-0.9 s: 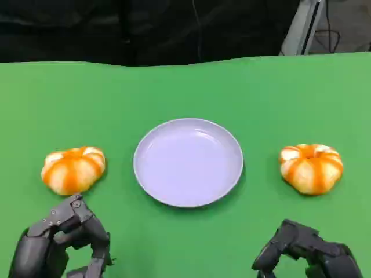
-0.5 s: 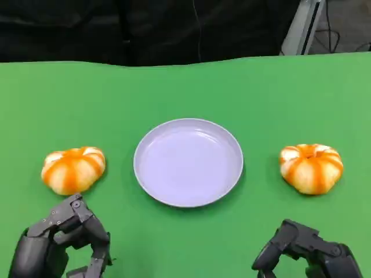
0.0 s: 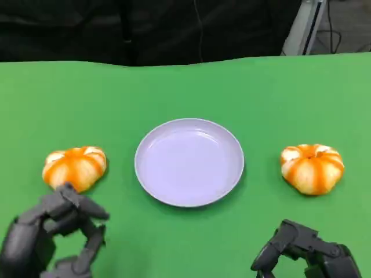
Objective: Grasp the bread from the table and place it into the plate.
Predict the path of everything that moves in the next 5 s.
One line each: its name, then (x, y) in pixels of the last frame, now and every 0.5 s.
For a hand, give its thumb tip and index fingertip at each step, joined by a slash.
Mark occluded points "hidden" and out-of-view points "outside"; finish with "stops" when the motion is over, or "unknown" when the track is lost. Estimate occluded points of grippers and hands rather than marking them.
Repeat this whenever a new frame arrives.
orange-striped bread roll: (73, 170) (73, 170) (73, 170) (73, 170) (74, 170) (94, 153) (112, 129) (140, 120) (176, 140) (188, 158) (195, 169)
left robot hand: (103, 226)/(108, 217) (107, 225)/(107, 157) (101, 205)/(99, 147) (96, 186)/(92, 136) (91, 181)/(89, 146) (107, 167)/(107, 133) (122, 145)/(128, 112) (148, 138)/(156, 105) (183, 156)/(193, 122) (191, 169)/(206, 118) (194, 176)/(207, 111)
right robot hand: (260, 272)/(253, 268) (257, 272)/(249, 268) (256, 272)/(248, 268) (255, 272)/(247, 268) (254, 271)/(245, 267) (252, 269)/(244, 265) (253, 269)/(245, 265) (254, 269)/(245, 266) (253, 271)/(244, 267) (255, 271)/(246, 268) (257, 273)/(248, 269)

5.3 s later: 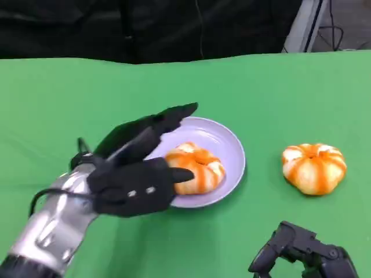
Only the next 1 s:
left robot hand: (193, 175)/(198, 105) (146, 202)/(151, 163) (117, 219)/(122, 199)

